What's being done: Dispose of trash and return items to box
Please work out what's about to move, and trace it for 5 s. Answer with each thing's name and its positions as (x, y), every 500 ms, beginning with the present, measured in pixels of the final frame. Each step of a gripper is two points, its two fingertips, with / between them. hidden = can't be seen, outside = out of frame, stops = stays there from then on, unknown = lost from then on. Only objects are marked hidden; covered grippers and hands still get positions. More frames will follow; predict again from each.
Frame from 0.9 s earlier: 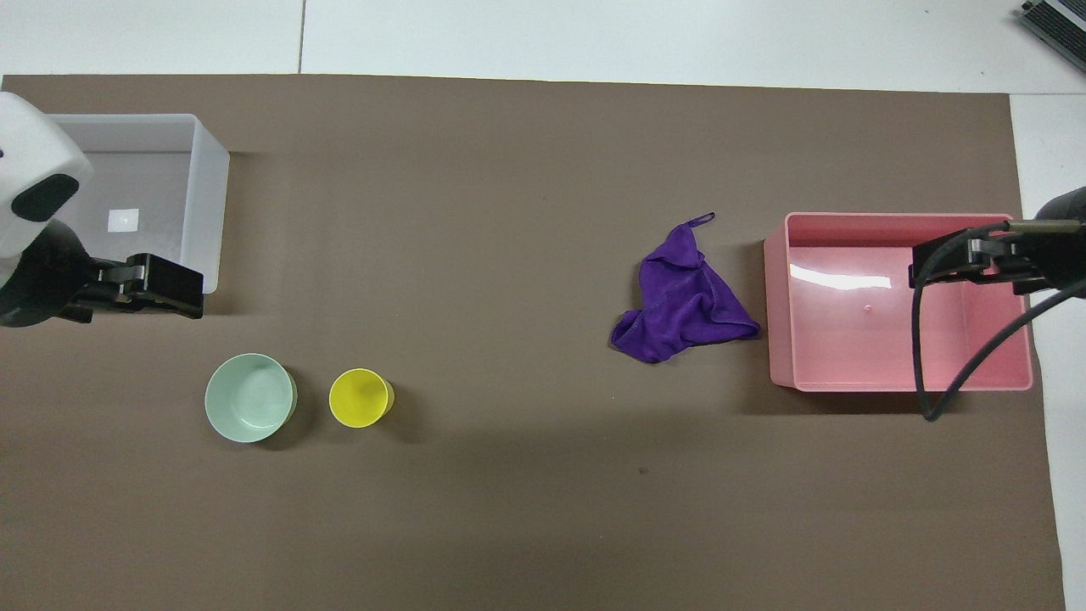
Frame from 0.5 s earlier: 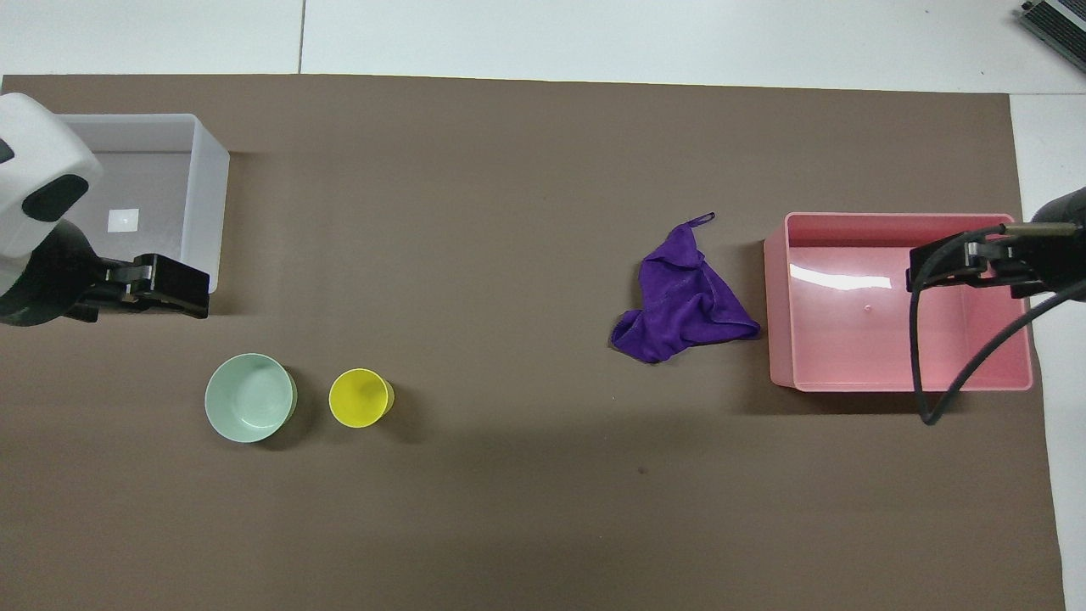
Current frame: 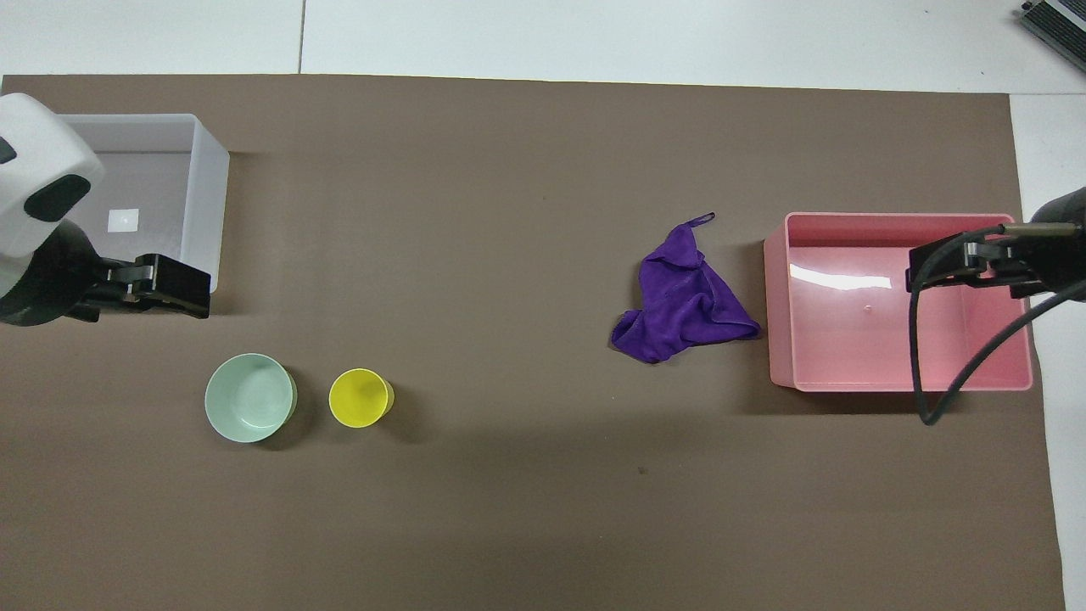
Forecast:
mint green bowl: (249, 397) (249, 397) (249, 397) (249, 397) (249, 397) (249, 397) (249, 397) (235, 386) (179, 348) (64, 226) (93, 209)
purple cloth: (682, 302) (682, 302) (682, 302) (682, 302) (682, 302) (682, 302) (679, 299) (688, 287) (719, 272) (869, 273) (877, 295)
robot's left gripper: (199, 305)/(96, 308) (200, 305)/(97, 308) (196, 304)/(93, 308) (167, 304)/(70, 316) (180, 343)/(102, 349) (235, 389)/(170, 390) (236, 403)/(196, 404) (208, 393)/(205, 393) (81, 313)/(78, 313) (23, 234)/(21, 234) (71, 213)/(69, 214)
robot's right gripper: (1020, 287)/(921, 280) (1018, 286)/(920, 279) (987, 274)/(894, 268) (832, 277)/(752, 269) (742, 277)/(674, 266) (719, 304)/(660, 292) (712, 309)/(661, 301) (698, 295)/(690, 293) (775, 279)/(766, 277) (890, 289)/(881, 285) (921, 310)/(886, 295)

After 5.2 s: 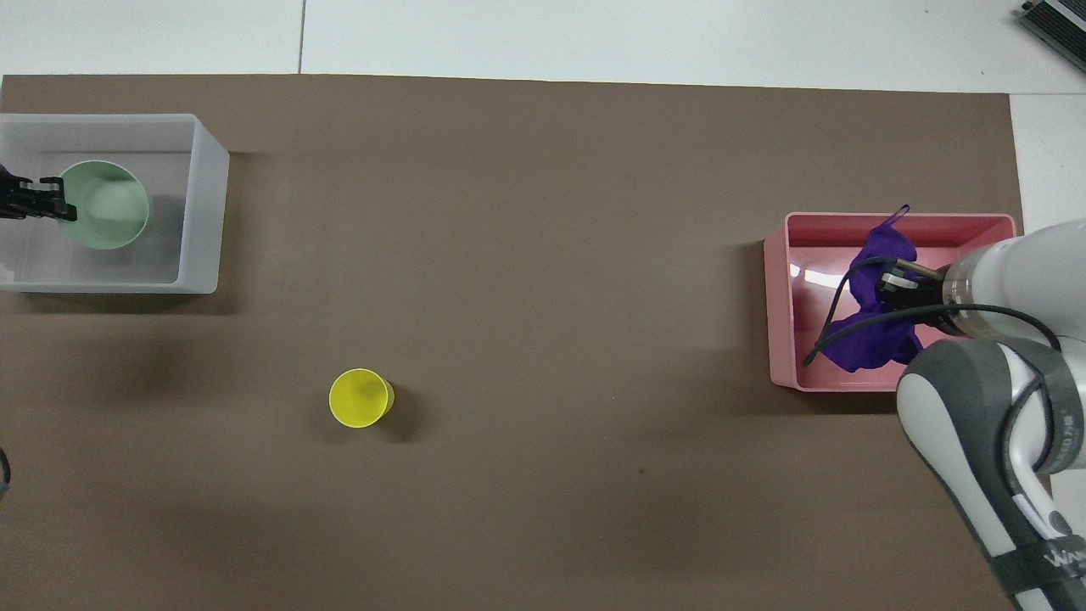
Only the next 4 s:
mint green bowl: (103, 204) (125, 212) stops
yellow cup: (361, 397) (361, 397) (361, 397) (361, 397) (360, 393) (347, 372) (280, 320) (115, 219) (101, 206)
purple cloth: (879, 302) (839, 311) stops
robot's left gripper: (81, 218)/(79, 219) (82, 189)/(28, 197) (180, 250)/(104, 246) (327, 367)/(264, 355) (351, 386)/(318, 382) (330, 370)/(328, 370) (128, 259)/(125, 260) (53, 205)/(51, 206) (88, 212)/(75, 215)
robot's right gripper: (942, 299)/(886, 277) (976, 278)/(888, 259) stops

